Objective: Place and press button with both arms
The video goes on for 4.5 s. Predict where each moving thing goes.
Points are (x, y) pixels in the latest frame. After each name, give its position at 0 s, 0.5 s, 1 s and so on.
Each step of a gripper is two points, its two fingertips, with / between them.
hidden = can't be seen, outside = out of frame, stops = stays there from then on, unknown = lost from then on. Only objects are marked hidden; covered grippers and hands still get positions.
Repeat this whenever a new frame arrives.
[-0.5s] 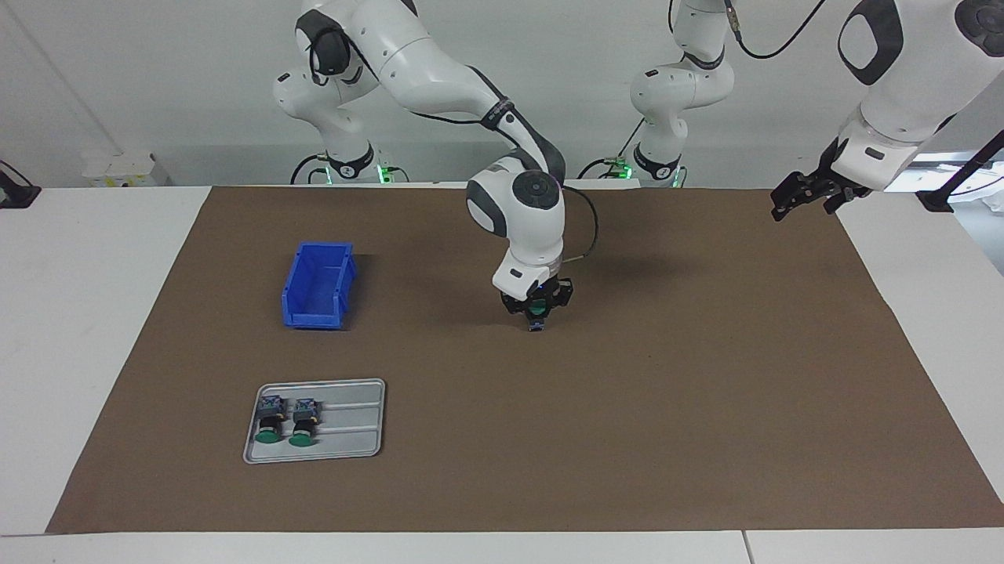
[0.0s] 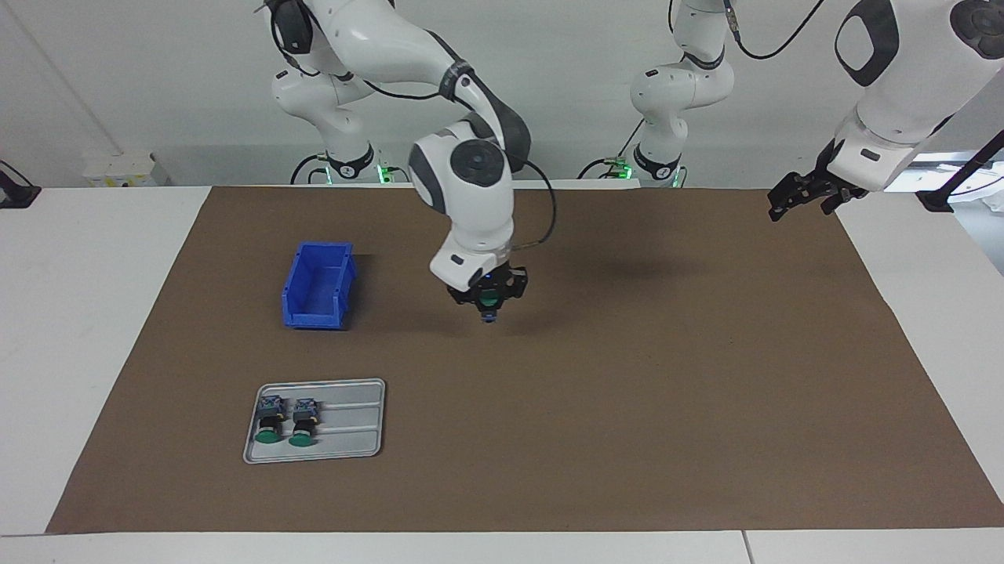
green-capped push button: (488, 309) (416, 295) (343, 280) (316, 281) (321, 288) stops
robot's right gripper: (477, 309)/(494, 307) (332, 275)/(350, 272) (301, 269)/(318, 266) (311, 283)/(326, 280) (310, 287)/(330, 284) (307, 288)/(331, 283) (291, 278)/(325, 271) (226, 213)/(284, 209) (193, 201)/(252, 200) (191, 206)/(250, 206)

